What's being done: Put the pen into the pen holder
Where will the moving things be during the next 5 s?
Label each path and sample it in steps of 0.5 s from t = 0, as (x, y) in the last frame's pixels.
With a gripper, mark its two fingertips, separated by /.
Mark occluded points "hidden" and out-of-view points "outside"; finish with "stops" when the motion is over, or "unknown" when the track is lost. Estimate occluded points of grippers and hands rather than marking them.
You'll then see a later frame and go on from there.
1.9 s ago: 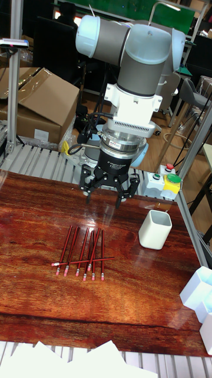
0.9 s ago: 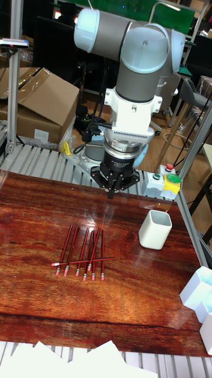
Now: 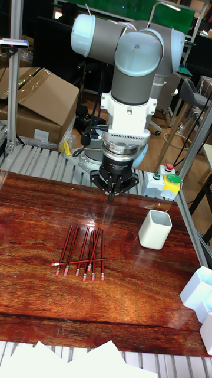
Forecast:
black two-finger gripper: (110, 201)/(112, 201) (103, 207)/(110, 208) (95, 215)/(107, 216) (89, 227)/(104, 229) (88, 245)/(101, 246) (86, 250)/(99, 252) (85, 253)/(97, 254) (86, 252)/(98, 253) (88, 250)/(99, 252) stops

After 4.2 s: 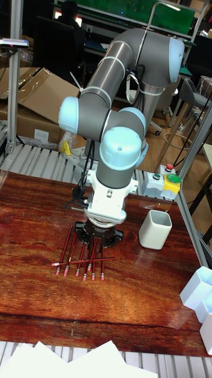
black two-finger gripper: (88, 250)/(100, 252) (89, 250)/(100, 251) (89, 249)/(100, 251) (88, 250)/(100, 252) (87, 252)/(99, 253) (87, 253)/(98, 255) (88, 252)/(97, 254) (90, 252)/(96, 253) (90, 252)/(95, 252) (91, 252)/(95, 253) (93, 251)/(97, 252)

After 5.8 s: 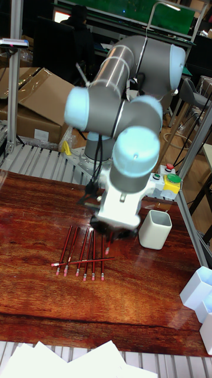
red pencil with pink eraser: (111, 233) (116, 227) (122, 222) (127, 217) (137, 210) (151, 207) (166, 205) (182, 204) (191, 204) (194, 205) (195, 202)
black two-finger gripper: (108, 237)/(113, 238) (113, 232)/(118, 233) (118, 228)/(123, 228) (125, 223)/(129, 224) (135, 216)/(140, 217) (150, 211)/(155, 212) (167, 208)/(172, 209) (184, 205)/(189, 206) (194, 204)/(198, 205) (197, 205)/(201, 206) (198, 200)/(203, 201)

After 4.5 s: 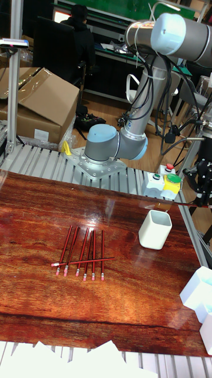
red pencil with pink eraser: (194, 205) (195, 202) (194, 199) (191, 197) (188, 195) (186, 194) (183, 200) (180, 204) (178, 208) (176, 209) (175, 209)
black two-finger gripper: (197, 205)/(201, 206) (198, 200)/(203, 201) (198, 196)/(203, 197) (195, 194)/(199, 195) (192, 192)/(196, 192) (189, 191)/(193, 192) (186, 197)/(190, 198) (183, 201)/(187, 201) (181, 204)/(185, 205) (179, 205)/(183, 206) (177, 205)/(181, 206)

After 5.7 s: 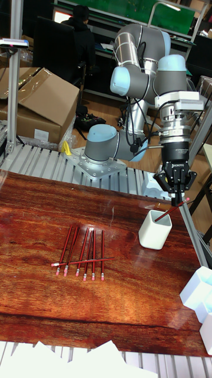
red pencil with pink eraser: (172, 210) (170, 215) (168, 221) (166, 226) stops
black two-finger gripper: (175, 205)/(179, 206) (169, 204)/(175, 204) (162, 202)/(171, 202) (156, 200)/(167, 200) (149, 194)/(160, 194) (142, 187)/(154, 188) (139, 186)/(151, 187) (135, 185)/(148, 187) (129, 185)/(142, 188) (109, 196)/(123, 199) (94, 203)/(110, 206)

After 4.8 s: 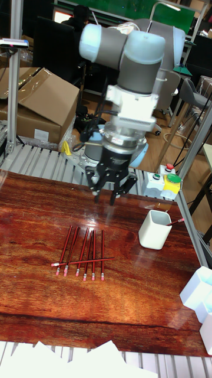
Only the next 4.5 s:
black two-finger gripper: (96, 203)/(112, 205) (90, 204)/(106, 207) (70, 222)/(87, 225) (59, 234)/(76, 236) (61, 241)/(77, 243) (63, 248)/(77, 250) (67, 246)/(78, 248) (71, 243)/(80, 244) (71, 241)/(80, 242) (67, 240)/(79, 241)

